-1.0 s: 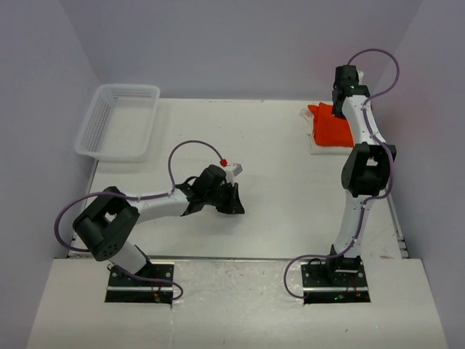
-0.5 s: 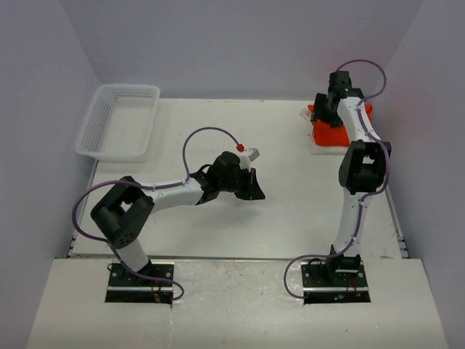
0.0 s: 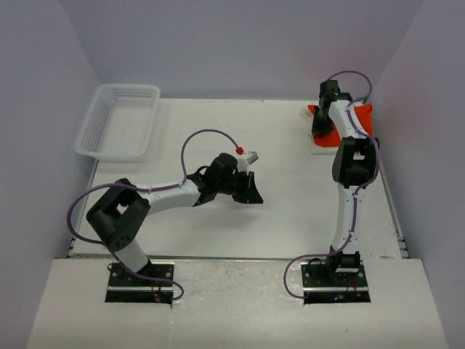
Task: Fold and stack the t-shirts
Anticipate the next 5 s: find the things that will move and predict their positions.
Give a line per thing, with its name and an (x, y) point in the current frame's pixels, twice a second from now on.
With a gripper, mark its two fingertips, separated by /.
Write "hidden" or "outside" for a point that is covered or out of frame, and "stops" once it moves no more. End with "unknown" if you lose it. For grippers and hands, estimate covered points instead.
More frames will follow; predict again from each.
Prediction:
robot's left gripper: (263, 201)/(263, 201) (263, 203)/(263, 203) (262, 204)/(262, 204) (261, 207)/(261, 207) (267, 199)/(267, 199) (266, 204)/(266, 204) (266, 207)/(266, 207) (265, 209)/(265, 209) (262, 214)/(262, 214) (260, 219)/(260, 219) (252, 212)/(253, 213)
robot's right gripper: (316, 136)/(320, 137) (320, 136)/(320, 136) (317, 133)/(317, 133) (310, 141)/(321, 142) (331, 119)/(331, 119) (341, 123)/(341, 123) (353, 127)/(353, 127) (361, 131)/(361, 131) (364, 137)/(364, 137) (361, 117)/(361, 117) (327, 107)/(349, 112)

